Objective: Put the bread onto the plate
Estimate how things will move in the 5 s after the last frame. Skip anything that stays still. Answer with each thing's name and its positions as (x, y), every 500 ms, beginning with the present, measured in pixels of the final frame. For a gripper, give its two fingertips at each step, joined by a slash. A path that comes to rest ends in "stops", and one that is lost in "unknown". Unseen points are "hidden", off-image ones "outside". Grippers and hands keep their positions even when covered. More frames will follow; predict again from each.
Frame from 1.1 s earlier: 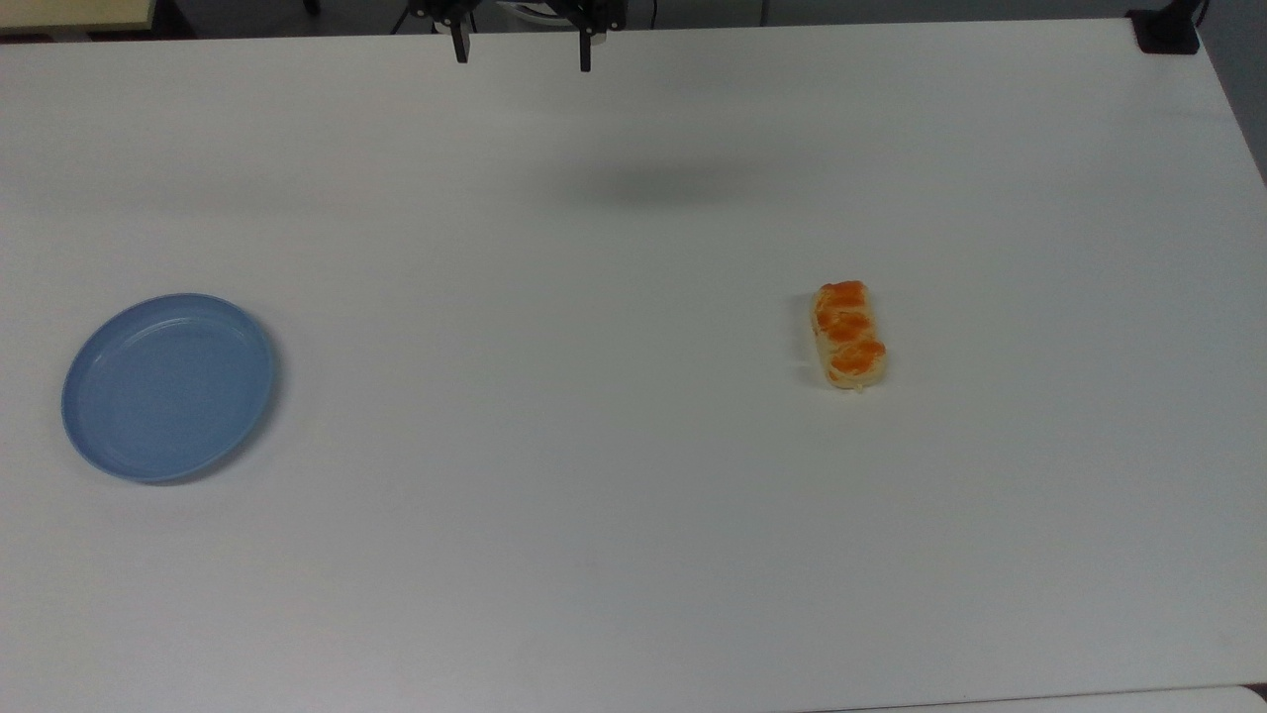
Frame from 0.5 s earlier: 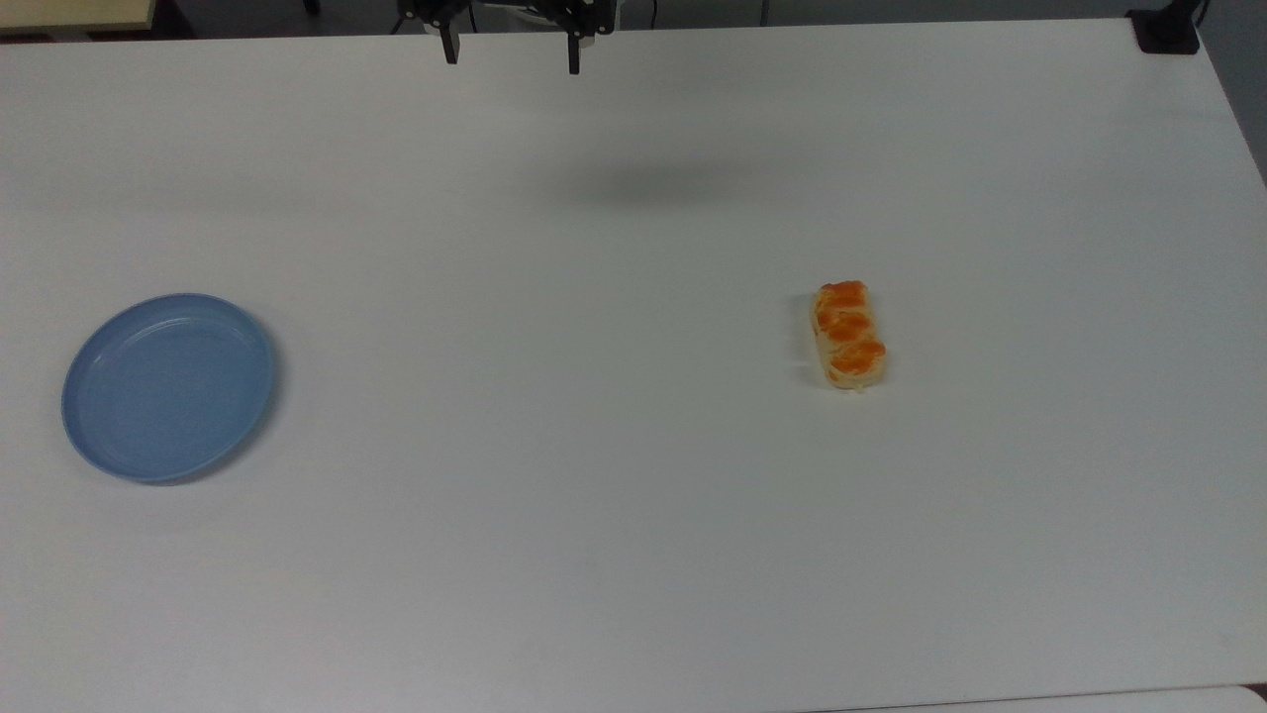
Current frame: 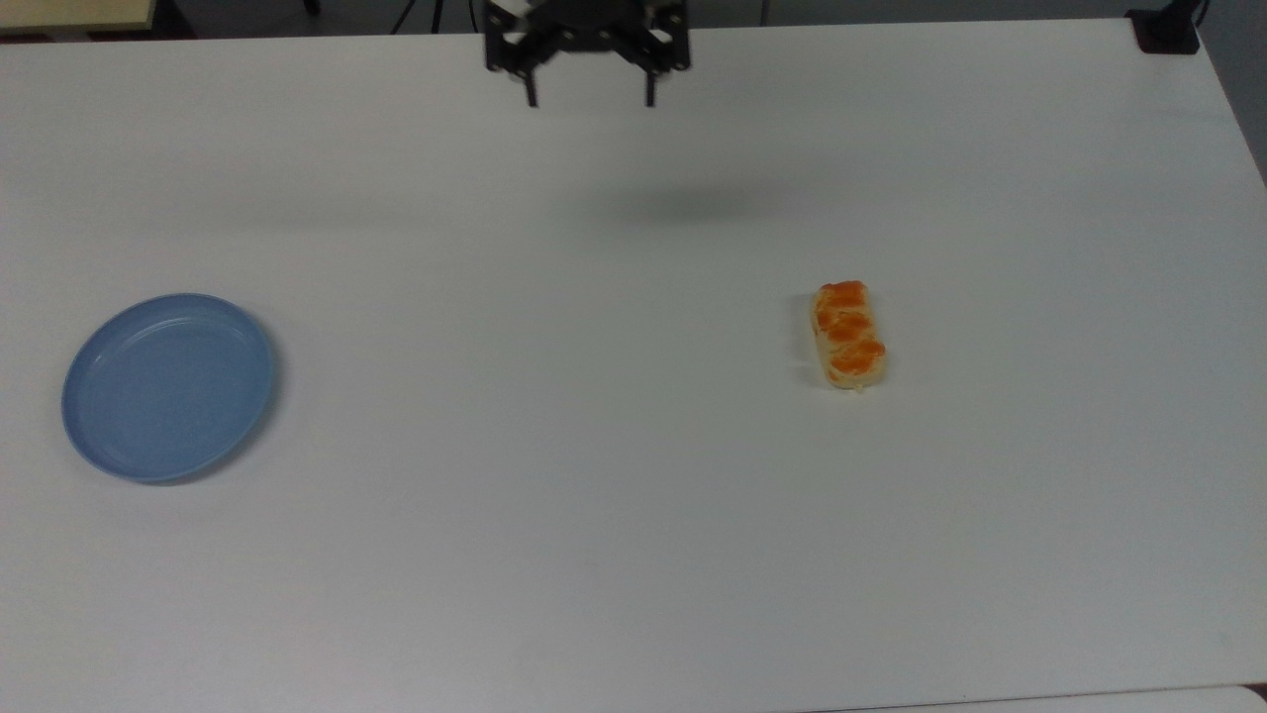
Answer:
golden bread roll: (847, 335) (847, 335) (847, 335) (849, 336) (820, 346) (644, 360) (335, 369) (197, 380) (165, 393) stops
gripper: (535, 99)/(642, 99) (721, 206)/(817, 206) (812, 286)/(900, 284) (819, 322)/(899, 320) (831, 346)/(867, 345) (616, 357)/(654, 358) (294, 351)/(337, 355) (158, 384)/(203, 389) (135, 378)/(198, 386) (120, 377)/(216, 388) (212, 296)/(317, 320)

